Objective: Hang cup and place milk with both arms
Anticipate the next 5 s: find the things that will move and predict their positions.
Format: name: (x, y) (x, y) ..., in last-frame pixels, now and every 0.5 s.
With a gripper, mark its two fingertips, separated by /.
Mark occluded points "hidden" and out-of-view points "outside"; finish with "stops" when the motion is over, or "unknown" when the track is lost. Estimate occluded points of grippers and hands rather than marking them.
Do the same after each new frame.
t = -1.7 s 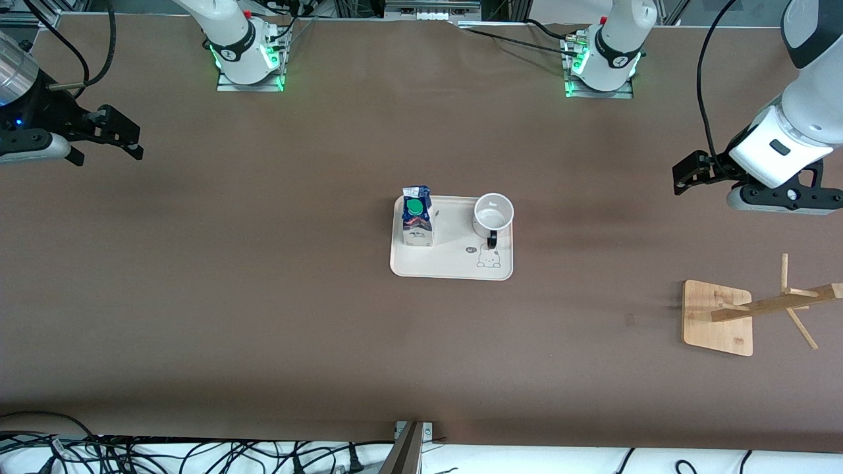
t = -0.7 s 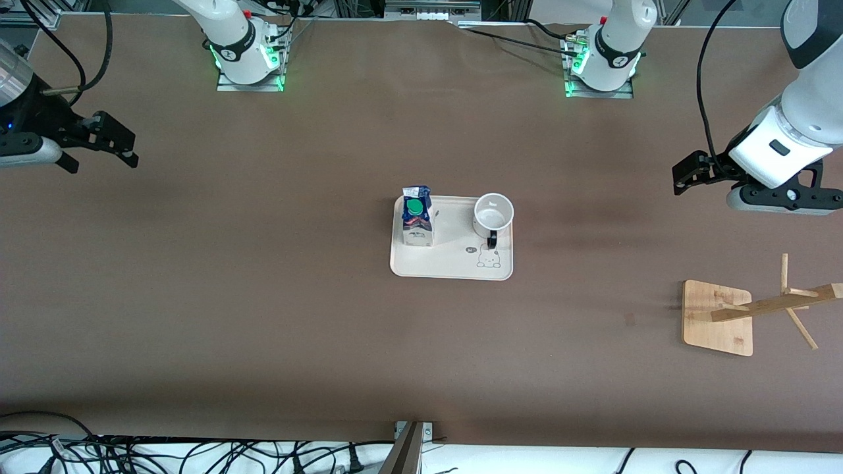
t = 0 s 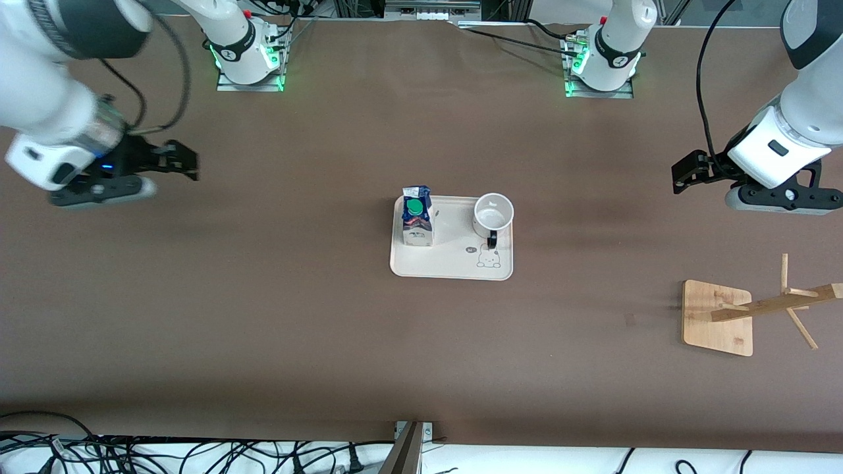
blue and white milk carton: (418, 216) (418, 216) (418, 216) (418, 216) (418, 216) (401, 222) (316, 244) (234, 261) (228, 257) stops
robot's left gripper: (677, 189)/(730, 192) (677, 189)/(730, 192) (677, 189)/(730, 192) (675, 188)/(729, 192) (674, 188)/(728, 192) (674, 188)/(728, 192) (673, 188)/(727, 191) (619, 171)/(669, 179) (528, 187)/(573, 190) (478, 208)/(517, 209) (460, 211)/(496, 210)
robot's right gripper: (144, 184)/(193, 176) (273, 194)/(318, 186) (368, 198)/(411, 195) (399, 204)/(439, 201) (401, 209)/(438, 206) (411, 212)/(423, 211) (314, 235)/(325, 233) (202, 253)/(212, 250) (205, 253)/(218, 250) (193, 258)/(224, 251) (165, 257)/(204, 251)

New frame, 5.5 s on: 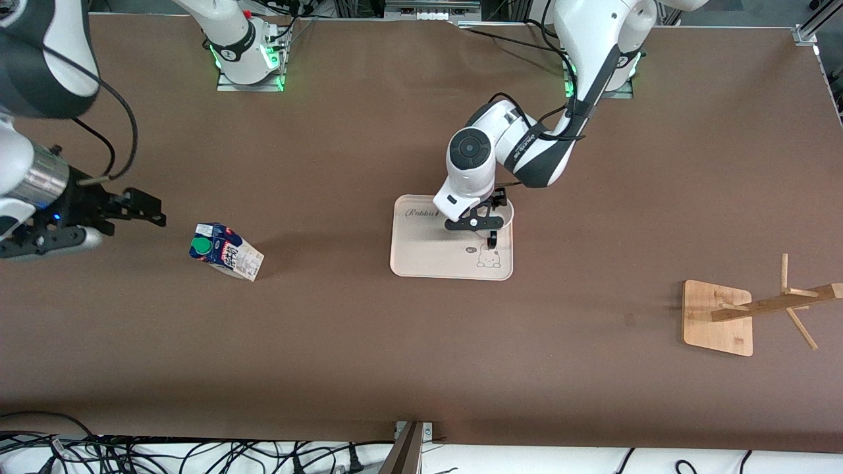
white smiley mug: (493, 216) (493, 217) (494, 222) (514, 232) (585, 251) (652, 259) (673, 259) (678, 251) (698, 237) (729, 229) (745, 234)
robot's left gripper: (457, 208)/(491, 207) (471, 214)/(483, 213) (471, 220)/(474, 220) (486, 230)/(489, 230) (572, 255)/(576, 255) (644, 244)/(648, 244) (668, 246)/(672, 246) (665, 244)/(669, 244) (681, 222)/(685, 222) (723, 218)/(727, 217) (730, 227)/(733, 227)
robot's right gripper: (114, 230)/(162, 222) (83, 189)/(135, 182) stops

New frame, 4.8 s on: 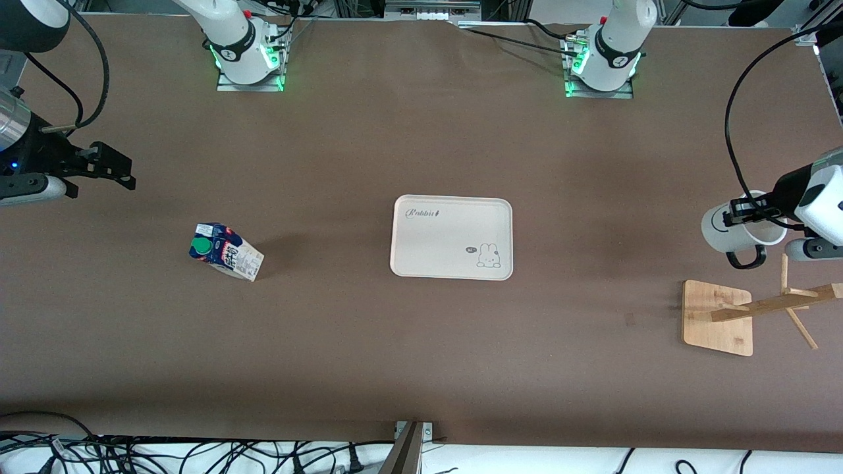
white smiley mug: (740, 228) (751, 246) (762, 264) (775, 267) (785, 266) (795, 265) (786, 272) (771, 300) (772, 307) (771, 301) (769, 295)
robot's left gripper: (727, 221)/(731, 221) (735, 240)/(739, 240) (749, 260)/(752, 260) (766, 261)/(769, 261) (776, 260)/(779, 260) (785, 260)/(788, 260) (777, 262)/(782, 262) (755, 258)/(793, 258) (733, 256)/(785, 258) (720, 240)/(774, 243) (715, 241)/(768, 244)

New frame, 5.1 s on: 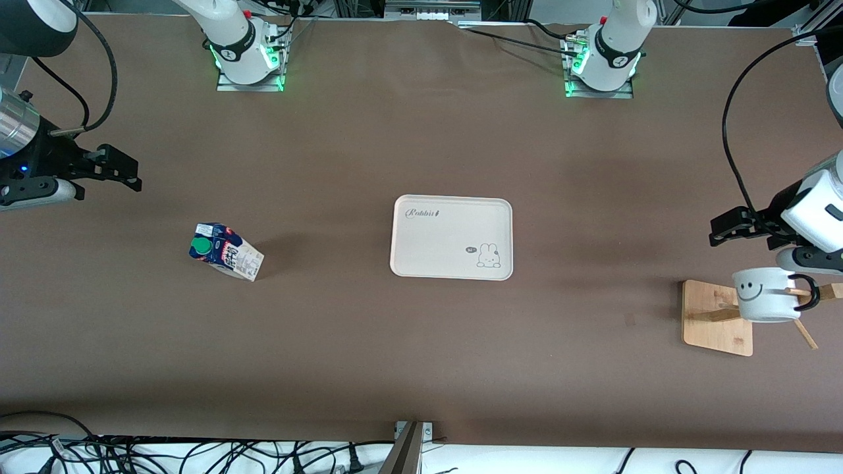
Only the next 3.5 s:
robot's left gripper: (712, 241)/(767, 245) (694, 215)/(750, 222) (680, 189)/(735, 199) (674, 176)/(729, 185) (691, 167)/(746, 172) stops

